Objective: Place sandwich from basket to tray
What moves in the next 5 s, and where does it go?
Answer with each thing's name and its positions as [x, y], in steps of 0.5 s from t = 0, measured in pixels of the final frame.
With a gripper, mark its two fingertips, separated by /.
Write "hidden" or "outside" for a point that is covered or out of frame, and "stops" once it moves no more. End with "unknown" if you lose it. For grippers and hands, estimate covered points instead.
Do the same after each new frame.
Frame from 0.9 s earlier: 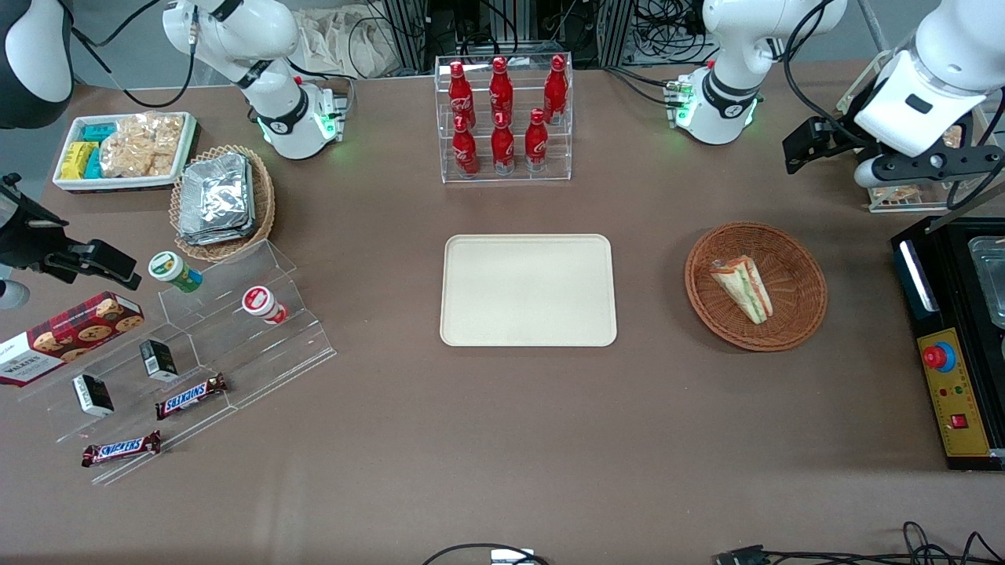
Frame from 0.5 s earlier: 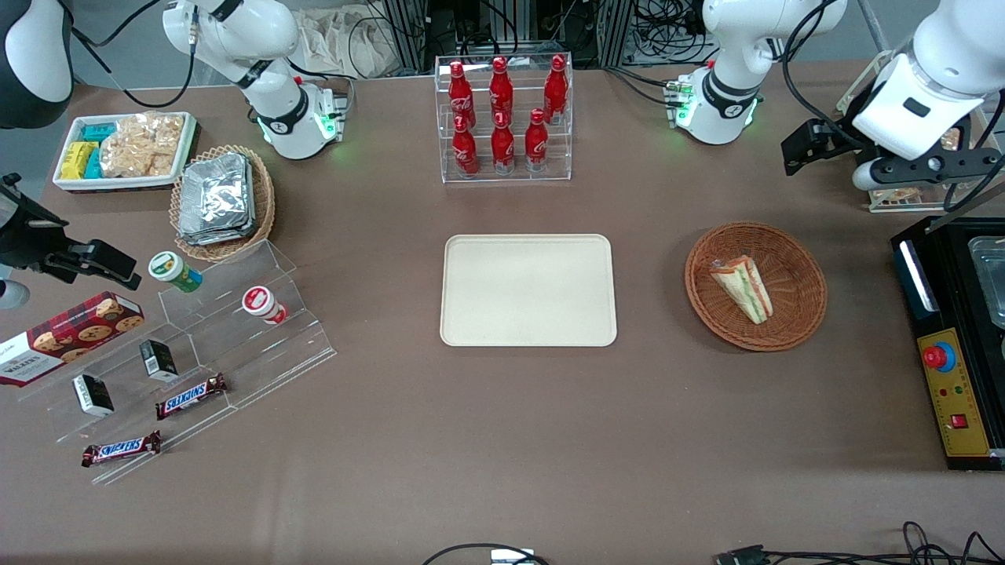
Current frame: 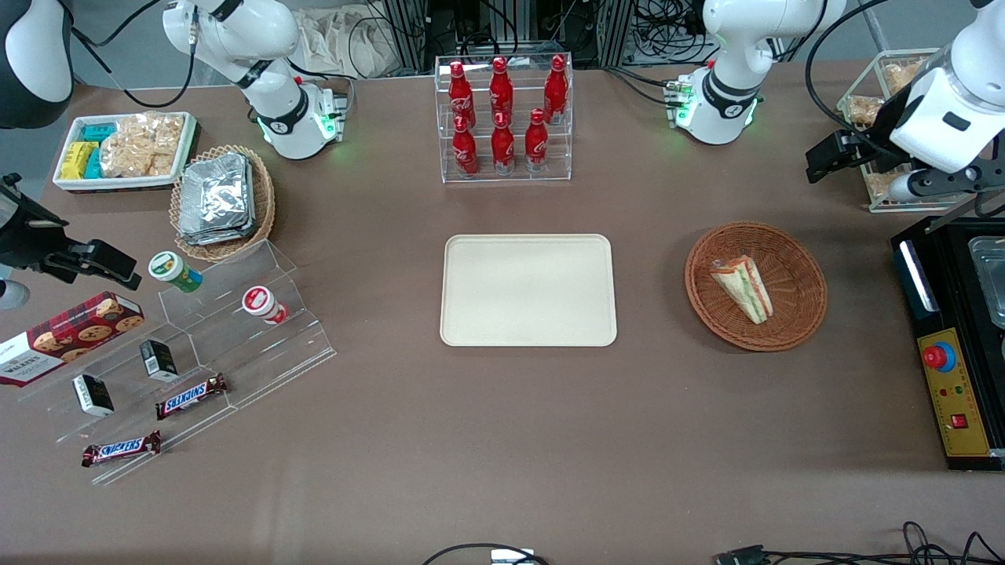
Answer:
wrapped triangular sandwich: [744, 289] [744, 289] [744, 289] [744, 289] [744, 289] [745, 288] [762, 274] [791, 247] [723, 257] [656, 267] [592, 282]
gripper: [812, 177]/[876, 167] [802, 185]/[865, 175] [770, 227]/[820, 207] [740, 264]/[779, 243] [726, 281]/[760, 261] [734, 284]/[759, 269] [744, 284]/[757, 276] [787, 227]/[797, 223] [770, 178]/[781, 175] [656, 217]/[667, 216] [582, 257]/[592, 258]

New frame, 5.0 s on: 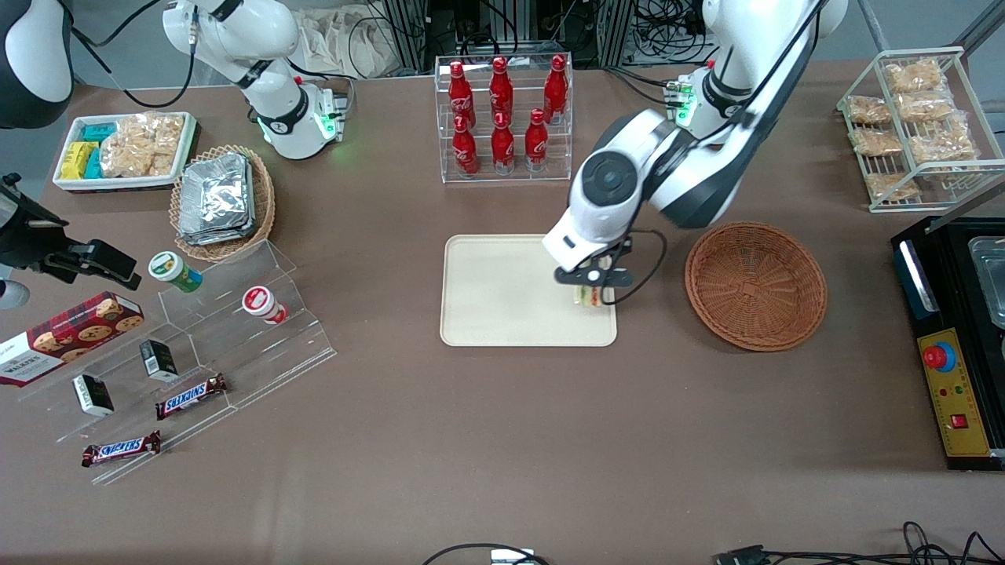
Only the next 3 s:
gripper: [584, 256]/[594, 256] [580, 272]/[589, 272] [585, 276]/[597, 277] [579, 280]/[618, 282] [610, 281]/[659, 277] [686, 241]/[745, 235] [799, 210]/[864, 202]

